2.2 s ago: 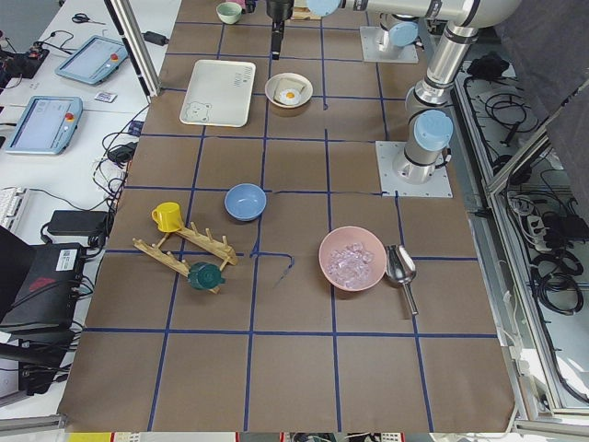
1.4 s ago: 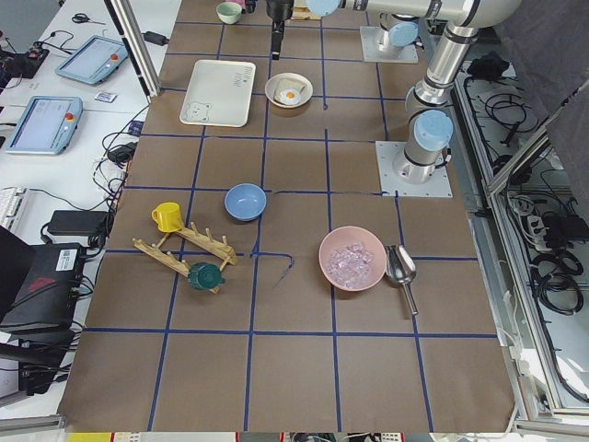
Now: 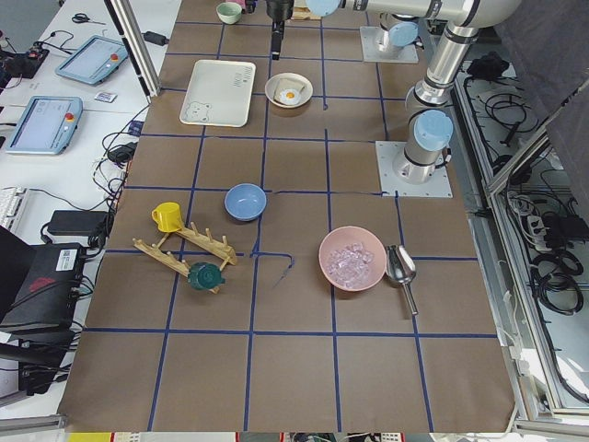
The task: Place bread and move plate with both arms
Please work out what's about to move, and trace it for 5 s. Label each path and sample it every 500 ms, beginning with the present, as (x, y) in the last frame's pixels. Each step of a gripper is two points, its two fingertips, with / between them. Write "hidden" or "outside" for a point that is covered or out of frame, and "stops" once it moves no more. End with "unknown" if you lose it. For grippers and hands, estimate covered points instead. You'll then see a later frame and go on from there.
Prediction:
robot's right gripper: outside outside outside (286, 1)/outside (293, 7)/outside (298, 11)/outside (300, 10)/(300, 2) (301, 6)/(301, 5) (300, 3)/(300, 2) outside outside

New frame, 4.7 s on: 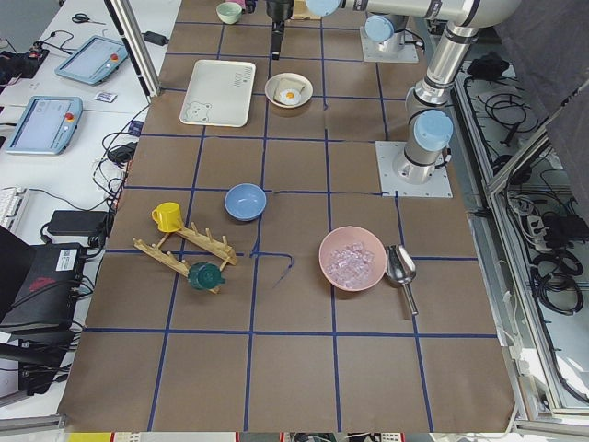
bread slice: hidden hidden (285, 41) (288, 57) (292, 78) (292, 85) stops
robot's right gripper: outside outside (283, 32)/(283, 31) (289, 66)/(289, 65) (292, 83)/(292, 82) (291, 85)/(292, 85) (290, 87)/(290, 86) (280, 80)/(285, 71) (261, 39)/(266, 27) outside outside

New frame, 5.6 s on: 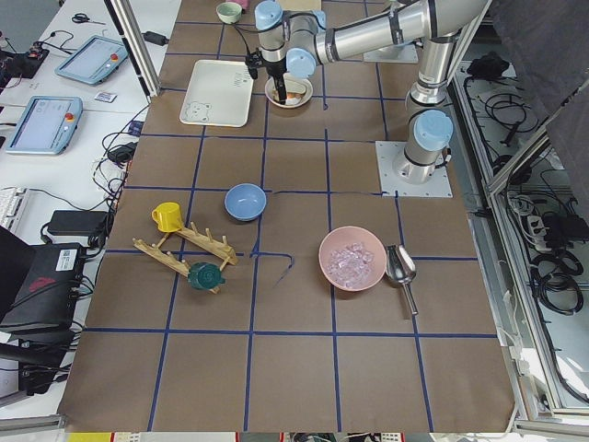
bread slice: (289, 87) (289, 87) (289, 87) (289, 87) (289, 87) (289, 88) (289, 89) (285, 88) (279, 86) (257, 78) (243, 80)
round cream plate: (288, 89) (288, 89) (288, 89) (288, 89) (288, 89) (288, 90) (289, 91) (285, 89) (278, 87) (256, 79) (242, 83)
fried egg on toast: (289, 93) (289, 93) (289, 93) (289, 93) (289, 93) (289, 94) (289, 95) (285, 93) (278, 90) (256, 83) (242, 86)
robot's left gripper: (284, 105)/(278, 88) (290, 114)/(284, 98) (294, 117)/(289, 101) (297, 115)/(293, 101) (298, 113)/(295, 103) (299, 112)/(297, 107) (297, 109)/(297, 109) (294, 105)/(294, 104) (288, 100)/(288, 99) (266, 93)/(266, 92) (238, 96)/(238, 95)

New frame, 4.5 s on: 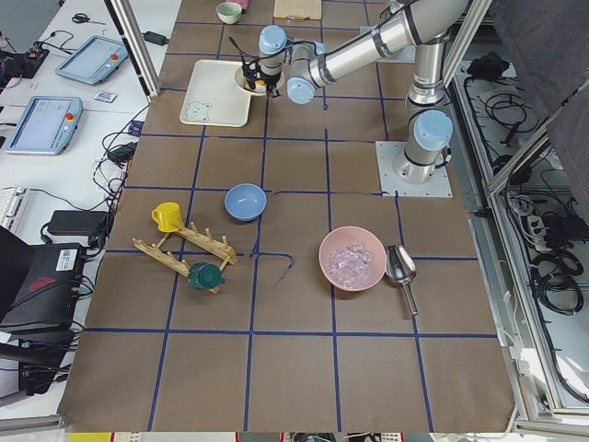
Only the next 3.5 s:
bread slice: (259, 77) (245, 80) (230, 82) (218, 85) stops
round cream plate: (258, 79) (243, 82) (229, 86) (216, 88) stops
fried egg on toast: (258, 83) (244, 86) (230, 89) (217, 92) stops
robot's left gripper: (269, 93)/(268, 93) (240, 95)/(240, 94) (230, 100)/(230, 100) (226, 101)/(226, 100) (232, 95)/(228, 83) (258, 65)/(254, 45) (276, 60)/(277, 41) (281, 62)/(283, 43)

